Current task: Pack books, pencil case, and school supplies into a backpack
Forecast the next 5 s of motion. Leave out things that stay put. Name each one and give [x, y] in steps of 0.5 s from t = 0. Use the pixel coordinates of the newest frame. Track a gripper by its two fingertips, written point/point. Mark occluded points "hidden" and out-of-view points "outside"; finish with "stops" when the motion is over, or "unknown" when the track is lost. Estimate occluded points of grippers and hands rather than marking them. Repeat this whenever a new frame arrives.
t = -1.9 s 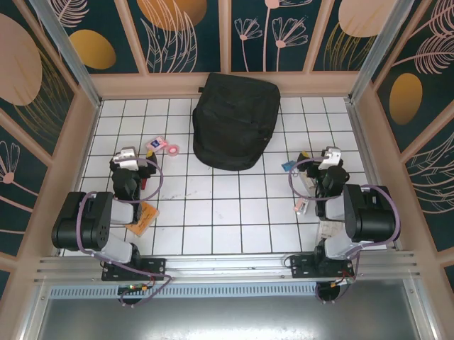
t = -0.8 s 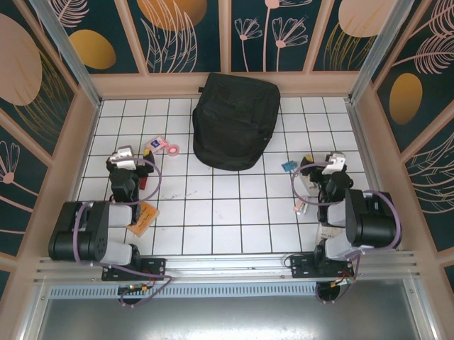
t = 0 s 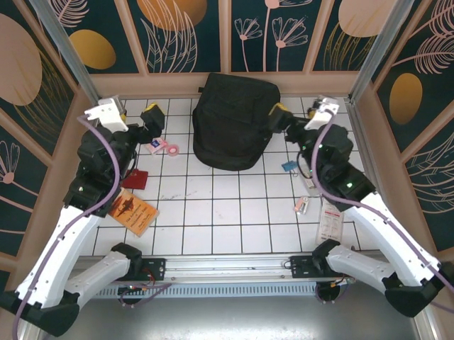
black backpack: [235, 120] [235, 120] [235, 120] [235, 120] [235, 120] [235, 123] [236, 129] [239, 135] [240, 139] stops
robot's left gripper: [126, 111]/[154, 104] [173, 127]/[197, 122] [231, 110]/[248, 107] [236, 127]/[251, 124] [249, 136]/[261, 132] [245, 131]/[256, 131] [247, 156]/[257, 154] [258, 167]/[269, 166] [258, 149]/[260, 157] [261, 162]/[260, 170] [260, 158]/[260, 170]
robot's right gripper: [279, 107]/[309, 109] [265, 148]/[287, 150] [287, 146]/[305, 154] [294, 151]/[307, 160] [293, 151]/[304, 159] [291, 152]/[303, 160] [290, 153]/[302, 162] [287, 156]/[301, 166] [289, 146]/[303, 153] [289, 147]/[303, 155] [289, 150]/[303, 158]

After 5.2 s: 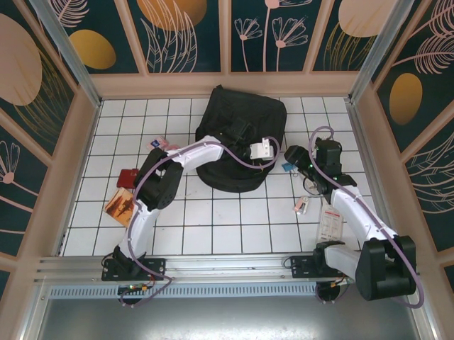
black backpack: [241, 139] [244, 138] [242, 139] [240, 139] [238, 138] [238, 136] [238, 133] [235, 131] [228, 138] stops
robot's left gripper: [262, 157]/[262, 169] [268, 160]/[268, 162] [264, 164]/[264, 164] [259, 162]/[259, 162] [254, 164]/[254, 164] [242, 164]/[242, 164] [234, 164]/[234, 165] [236, 170]/[236, 171] [253, 166]/[253, 167] [254, 169]/[254, 169] [250, 169]/[250, 169]
robot's right gripper: [289, 153]/[302, 161] [285, 154]/[298, 163] [286, 157]/[299, 166] [274, 152]/[283, 159] [270, 159]/[271, 159] [271, 155]/[272, 156] [275, 151]/[276, 152] [272, 141]/[273, 141] [268, 129]/[279, 134] [263, 145]/[274, 153] [259, 156]/[264, 161]

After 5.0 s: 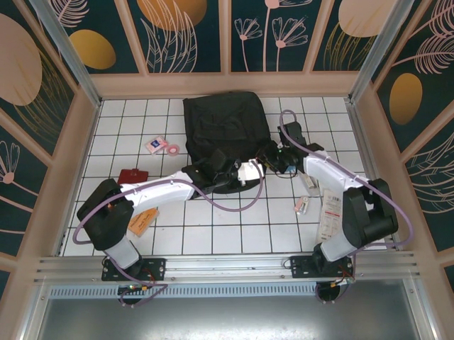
black backpack: [228, 141] [228, 141] [228, 141] [227, 140] [231, 136] [239, 134] [239, 135] [236, 151] [225, 154] stops
pink tape roll: [172, 150] [172, 150] [172, 150] [172, 150] [172, 150] [172, 150] [172, 150] [172, 150] [163, 155] stops
robot's left gripper: [250, 169]/[250, 169] [250, 169]/[250, 169] [247, 170]/[247, 170] [235, 172]/[235, 173] [229, 168]/[229, 168] [229, 168]/[229, 169] [237, 172]/[237, 172] [250, 188]/[250, 188] [251, 185]/[251, 185] stops
robot's right gripper: [259, 157]/[265, 161] [259, 160]/[263, 163] [259, 164]/[260, 164] [262, 164]/[263, 164] [273, 156]/[273, 156] [285, 150]/[287, 150] [275, 144]/[295, 154] [255, 125]/[273, 132] [262, 116]/[281, 123] [275, 158]/[287, 167] [273, 174]/[277, 177]

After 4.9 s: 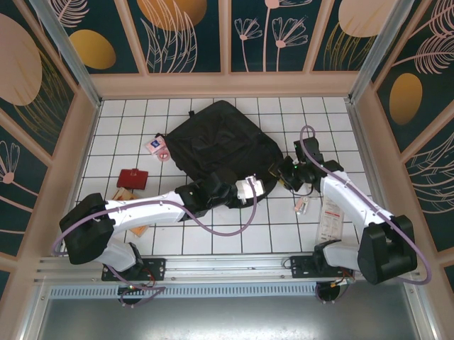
robot's left gripper: [252, 184]/[252, 184] [246, 184]/[247, 184] [236, 181]/[236, 182] [229, 178]/[229, 179] [234, 182]/[234, 182] [247, 190]/[247, 190] [248, 191]/[248, 192] [248, 188]/[248, 188] [243, 191]/[244, 191] [230, 188]/[230, 188] [217, 183]/[217, 183]
robot's right gripper: [272, 172]/[279, 178] [278, 175]/[278, 175] [281, 173]/[282, 173] [284, 172]/[284, 172] [265, 163]/[282, 173] [259, 175]/[274, 186] [259, 180]/[274, 191] [259, 183]/[270, 195] [261, 190]/[261, 190] stops

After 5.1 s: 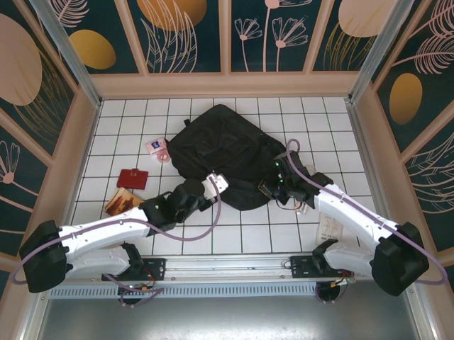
robot's left gripper: [213, 179]/[213, 180] [203, 173]/[203, 173] [200, 172]/[201, 173] [182, 170]/[201, 178] [194, 153]/[217, 160] [200, 156]/[221, 163] [195, 155]/[217, 161] [196, 156]/[216, 162] [208, 147]/[230, 154] [239, 146]/[260, 157] [249, 157]/[267, 168]
robot's right gripper: [262, 188]/[263, 188] [263, 188]/[264, 188] [254, 183]/[263, 188] [258, 153]/[277, 161] [266, 159]/[285, 162] [263, 148]/[274, 149] [268, 160]/[279, 159] [276, 164]/[276, 164] [269, 144]/[269, 144] [266, 136]/[267, 137] [267, 130]/[267, 130]

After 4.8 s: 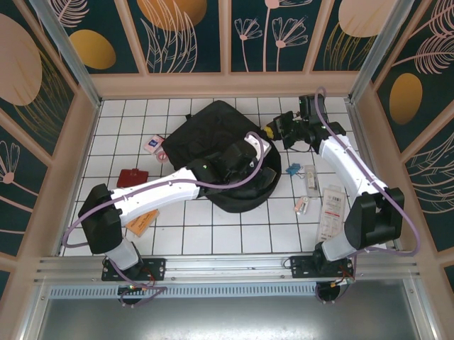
black backpack: [224, 155] [224, 157] [228, 159] [231, 162] [236, 160] [237, 159] [236, 158] [234, 154] [234, 152] [236, 148] [238, 147]
blue binder clips: [294, 169] [294, 169] [294, 169] [294, 169] [296, 169] [296, 169] [297, 169] [301, 163] [307, 143] [265, 136] [252, 149]
robot's left gripper: [251, 158]/[270, 170] [253, 158]/[257, 161] [252, 156]/[253, 157] [247, 144]/[248, 145] [243, 130]/[244, 131] [242, 132]/[243, 132] [244, 130]/[245, 130] [244, 126]/[245, 126] [244, 120]/[245, 120] [247, 112]/[248, 112] [253, 111]/[253, 111]
robot's right gripper: [267, 129]/[267, 130] [267, 131]/[267, 132] [264, 117]/[270, 131] [290, 108]/[305, 121] [298, 152]/[312, 161] [300, 172]/[307, 180] [300, 166]/[306, 173] [300, 165]/[301, 166] [318, 135]/[318, 136] [269, 136]/[270, 136] [254, 141]/[254, 142]

